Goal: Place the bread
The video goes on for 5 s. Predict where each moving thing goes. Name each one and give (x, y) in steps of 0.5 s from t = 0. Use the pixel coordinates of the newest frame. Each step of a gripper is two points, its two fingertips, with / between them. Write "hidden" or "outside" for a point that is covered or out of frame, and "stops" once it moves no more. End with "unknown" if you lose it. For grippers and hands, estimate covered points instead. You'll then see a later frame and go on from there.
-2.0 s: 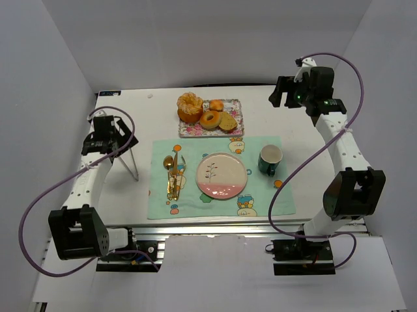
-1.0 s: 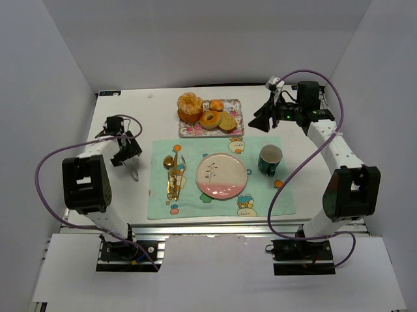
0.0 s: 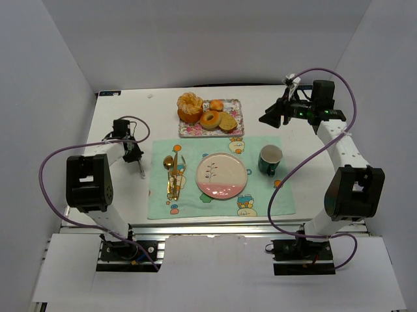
metal tongs: (136, 156) (156, 130) (163, 119) (170, 116) (173, 115) (173, 114) (170, 110) (170, 110) (172, 110) (173, 110) (173, 105)
robot's left gripper: (139, 158)/(139, 158) (169, 133)/(175, 130) (169, 123)/(175, 120) (167, 123)/(174, 118) (170, 123)/(176, 119) (170, 123)/(176, 118) (166, 119)/(172, 114) (166, 118)/(173, 113) (168, 120)/(175, 115) (172, 118)/(175, 115) (171, 108)/(173, 106)

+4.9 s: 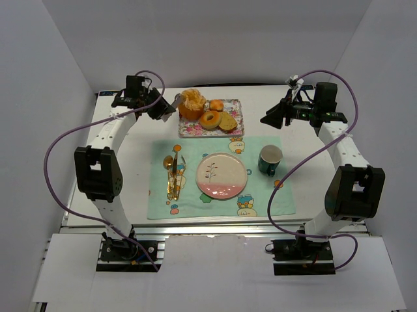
large sugared orange bread: (192, 104) (186, 106) (185, 107) (185, 107) (185, 107) (185, 107) (184, 107) (187, 95) (216, 142) (223, 159) (223, 162)
metal tongs: (173, 107) (170, 101) (167, 114) (166, 120) (166, 115) (168, 114) (168, 116) (167, 111) (186, 153) (192, 168) (190, 168)
robot's left gripper: (171, 113)/(174, 110) (169, 100)/(171, 98) (167, 123)/(169, 120) (164, 128)/(168, 125) (162, 123)/(168, 118) (164, 123)/(170, 117) (168, 122)/(170, 120) (166, 117)/(168, 115) (183, 164)/(185, 162) (188, 176)/(190, 174) (185, 178)/(191, 174)

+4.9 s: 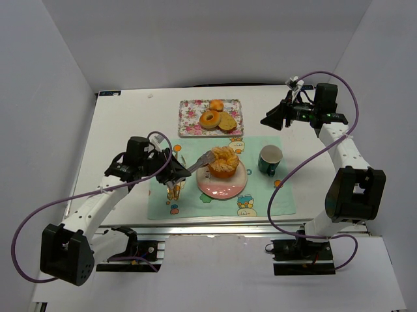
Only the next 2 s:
metal tongs: (192, 169) (183, 162) (160, 151) (136, 149) (137, 154)
robot's left gripper: (186, 178)/(191, 174) (181, 173)/(187, 169) (159, 155)/(162, 154) (136, 161)/(139, 161) (127, 164)/(141, 162)

